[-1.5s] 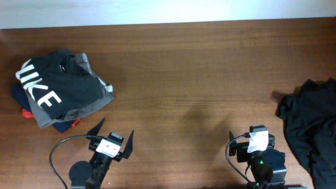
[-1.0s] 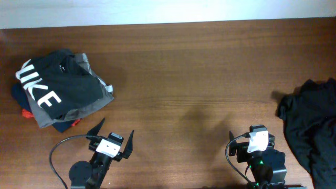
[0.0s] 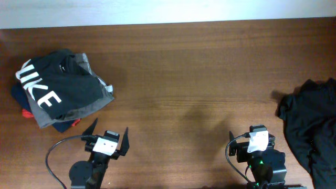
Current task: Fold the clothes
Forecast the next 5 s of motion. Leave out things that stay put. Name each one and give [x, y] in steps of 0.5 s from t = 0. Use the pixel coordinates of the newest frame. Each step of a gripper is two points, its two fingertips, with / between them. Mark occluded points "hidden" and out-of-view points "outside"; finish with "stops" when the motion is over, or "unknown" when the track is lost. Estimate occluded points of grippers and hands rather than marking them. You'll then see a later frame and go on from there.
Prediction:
black T-shirt with small white logo: [315, 126] [315, 126] [315, 126] [313, 124] [300, 111] [288, 98] [263, 92] [230, 89] [216, 88] [215, 88] [214, 87]
robot's left gripper: [98, 119]/[125, 127] [108, 118]/[135, 130] [105, 87]/[132, 96] [112, 75]/[136, 81] [114, 77]/[136, 82] [116, 76]/[133, 80] [114, 75]/[131, 79] [112, 82]/[132, 86] [145, 99]/[161, 107] [146, 97]/[162, 104] [146, 96]/[162, 104]
robot's right gripper: [231, 132]/[257, 129] [221, 125]/[246, 114] [224, 103]/[250, 98] [263, 78]/[284, 89] [281, 92]/[292, 102] [272, 75]/[272, 75] [192, 67]/[192, 67] [188, 79]/[200, 76] [238, 88]/[252, 93] [226, 128]/[240, 136] [239, 132]/[239, 132]

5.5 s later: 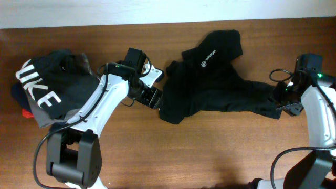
black T-shirt with small white logo: [215, 85] [215, 85] [212, 84] [204, 84] [196, 83] [192, 84] stops
robot's left gripper: [146, 96]/[162, 103] [148, 97]/[163, 104] [167, 113]/[170, 115] [140, 94]/[140, 94] [131, 93]/[131, 93] stops
robot's right gripper: [271, 100]/[283, 108] [255, 118]/[270, 128] [245, 116]/[259, 125] [246, 119]/[255, 126] [230, 118]/[235, 121] [235, 127]/[242, 132] [231, 117]/[239, 121] [225, 121]/[232, 125] [236, 111]/[243, 114] [226, 119]/[234, 125] [226, 120]/[233, 125]

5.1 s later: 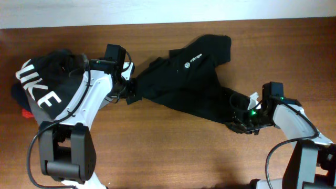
black T-shirt with small white logo: [192, 84] [192, 84] [192, 84] [192, 85] [187, 87] [176, 91] [171, 93] stops
robot's left gripper: [130, 94]/[130, 94] [130, 95]/[130, 95] [130, 95]/[130, 95] [130, 96]/[130, 96] [118, 87]/[119, 87] [113, 88]/[116, 88] stops
robot's right gripper: [227, 121]/[232, 126] [228, 122]/[230, 124] [229, 123]/[230, 123] [231, 115]/[231, 115] [271, 96]/[271, 96] [251, 104]/[254, 105] [210, 120]/[220, 122] [210, 118]/[213, 119] [210, 121]/[219, 123] [213, 123]/[213, 123] [223, 114]/[229, 115]

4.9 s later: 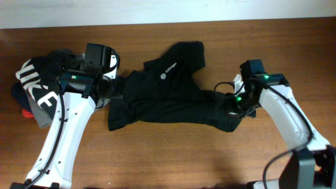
black T-shirt with small white logo: [171, 93] [171, 93] [171, 93] [171, 94] [173, 93] [176, 92] [178, 90] [180, 89] [182, 88] [182, 88] [155, 109]
robot's left gripper: [113, 88]/[116, 88] [113, 87]/[117, 87] [112, 86]/[117, 86] [113, 86]/[118, 86] [109, 88]/[122, 89] [122, 108]/[137, 110] [140, 123]/[153, 131] [142, 126]/[142, 126] [116, 98]/[116, 98] [103, 78]/[103, 78] [62, 58]/[62, 58]
robot's right gripper: [226, 114]/[227, 114] [210, 120]/[221, 121] [208, 123]/[217, 123] [217, 124]/[217, 124] [237, 106]/[238, 106] [242, 104]/[242, 104] [242, 104]/[242, 104] [242, 104]/[242, 104] [252, 103]/[252, 103] [271, 88]/[271, 88] [325, 89]/[325, 89]

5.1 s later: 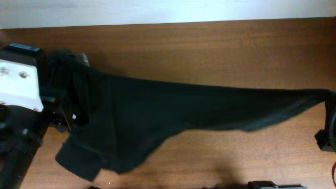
black T-shirt with small white logo: [148, 114] [172, 100] [195, 86] [194, 90] [194, 90] [194, 90] [198, 91] [211, 92] [212, 93] [212, 94] [207, 94]
robot's left gripper: [63, 59]/[63, 59] [111, 37]/[111, 37] [146, 19]/[157, 25] [116, 25]/[141, 38] [117, 42]/[146, 51] [91, 45]/[121, 48] [92, 45]/[122, 48] [105, 44]/[132, 48] [141, 73]/[157, 77] [153, 85]/[153, 85] [126, 78]/[126, 78]
robot's right gripper: [327, 92]/[327, 92] [298, 65]/[299, 65] [263, 28]/[270, 29] [279, 50]/[298, 58] [270, 73]/[290, 81] [250, 114]/[267, 121] [258, 122]/[258, 122] [294, 127]/[294, 127] [289, 124]/[299, 131] [278, 114]/[291, 124] [252, 94]/[259, 98]

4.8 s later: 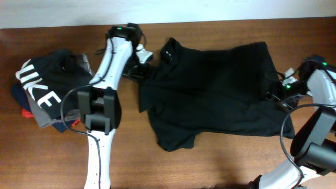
black T-shirt with small white logo: [211, 94] [203, 93] [196, 92] [192, 92] [192, 92] [191, 94] [189, 98] [194, 104] [202, 110] stops
robot's left gripper: [143, 82]/[143, 82] [116, 72]/[119, 72] [104, 57]/[118, 58] [84, 88]/[103, 88] [124, 138]/[138, 135] [140, 146]/[145, 145] [135, 161]/[135, 161] [133, 161]/[135, 160] [131, 164]/[135, 164] [136, 108]/[145, 109] [146, 66]/[154, 69]
robot's right gripper: [260, 99]/[272, 107] [248, 95]/[254, 98] [254, 96]/[267, 103] [251, 105]/[261, 111] [252, 103]/[266, 111] [251, 104]/[265, 113] [252, 113]/[256, 117] [265, 131]/[265, 131] [281, 140]/[282, 141] [275, 94]/[284, 101] [242, 88]/[252, 93]

